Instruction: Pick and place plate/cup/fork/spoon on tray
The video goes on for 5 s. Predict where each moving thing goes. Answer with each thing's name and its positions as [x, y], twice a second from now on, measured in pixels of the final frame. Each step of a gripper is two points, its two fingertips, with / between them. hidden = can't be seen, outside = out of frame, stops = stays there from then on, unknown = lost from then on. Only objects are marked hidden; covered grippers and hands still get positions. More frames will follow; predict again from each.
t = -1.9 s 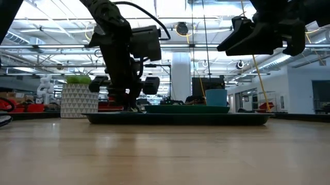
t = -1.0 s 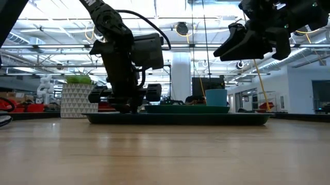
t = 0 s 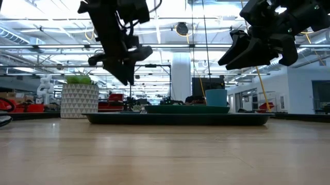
robot's left gripper: [127, 85]/[132, 85] [125, 107]/[125, 107] [123, 118]/[124, 118] [126, 119]/[127, 119] [121, 91]/[122, 91] [63, 66]/[64, 66] outside/[0, 62] outside outside outside outside
robot's right gripper: [228, 65]/[221, 62] [226, 63]/[220, 60] [226, 63]/[220, 59] [226, 63]/[220, 59] [226, 64]/[220, 60] [218, 56]/[215, 50] [213, 45]/[212, 41] [212, 34]/[209, 34] [215, 43]/[212, 43] [217, 49]/[215, 49] [219, 47]/[216, 48]

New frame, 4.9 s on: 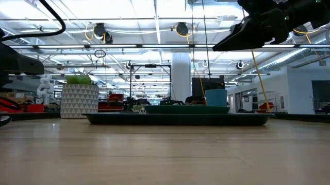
metal spoon: [2, 122] [3, 122] [5, 123] [35, 113] [64, 103] [93, 95] [116, 93] [121, 98] [120, 104] [119, 111] [118, 113]
robot's left gripper: outside outside outside [18, 120]/[19, 120] [68, 100]/[68, 100] [104, 94]/[105, 94] [124, 88]/[125, 88] [125, 97]/[125, 97] [122, 104]/[123, 104] [121, 114]/[122, 114] [120, 113]/[121, 113]
robot's right gripper: [219, 47]/[216, 48] [220, 48]/[216, 48] [220, 48]/[216, 48] [220, 48]/[216, 49] [221, 51]/[218, 51] [222, 52]/[218, 52] [223, 54]/[219, 54] stops

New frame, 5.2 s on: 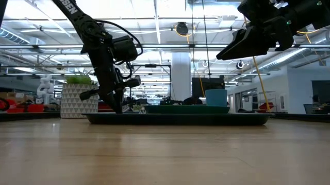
robot's left gripper: [120, 113]/[121, 113] [120, 113]/[121, 113] [119, 113]/[122, 113] [122, 110]/[129, 107] [137, 65]/[142, 61] [135, 44]/[138, 40] [127, 52]/[130, 49] [130, 44]/[131, 43] [131, 30]/[131, 29] [112, 33]/[112, 33] [95, 43]/[95, 43]
robot's right gripper: [224, 56]/[220, 56] [224, 56]/[220, 56] [224, 56]/[220, 56] [224, 56]/[220, 56] [222, 50]/[218, 51] [226, 22]/[223, 26] [229, 9]/[228, 12] [236, 8]/[236, 8] [240, 9]/[240, 9] [243, 21]/[243, 21] [253, 32]/[253, 32]

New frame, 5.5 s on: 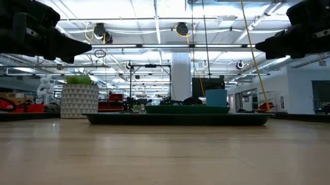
robot's left gripper: [91, 47]/[91, 47] [88, 36]/[88, 36] [85, 43]/[85, 43] [85, 43]/[84, 43] [85, 43]/[85, 43] [84, 49]/[84, 49] [80, 38]/[80, 37] [79, 42]/[78, 42] [75, 41]/[74, 41] stops
robot's right gripper: [258, 44]/[258, 44] [261, 43]/[261, 43] [263, 37]/[263, 37] [258, 40]/[258, 40] [255, 51]/[255, 51] [254, 43]/[254, 43] stops

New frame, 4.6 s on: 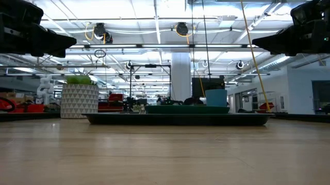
robot's right gripper: [254, 42]/[254, 42] [254, 42]/[254, 42] [254, 42]/[254, 42] [254, 42]/[254, 42] [255, 51]/[255, 51] [255, 52]/[255, 52] [259, 47]/[259, 47] stops

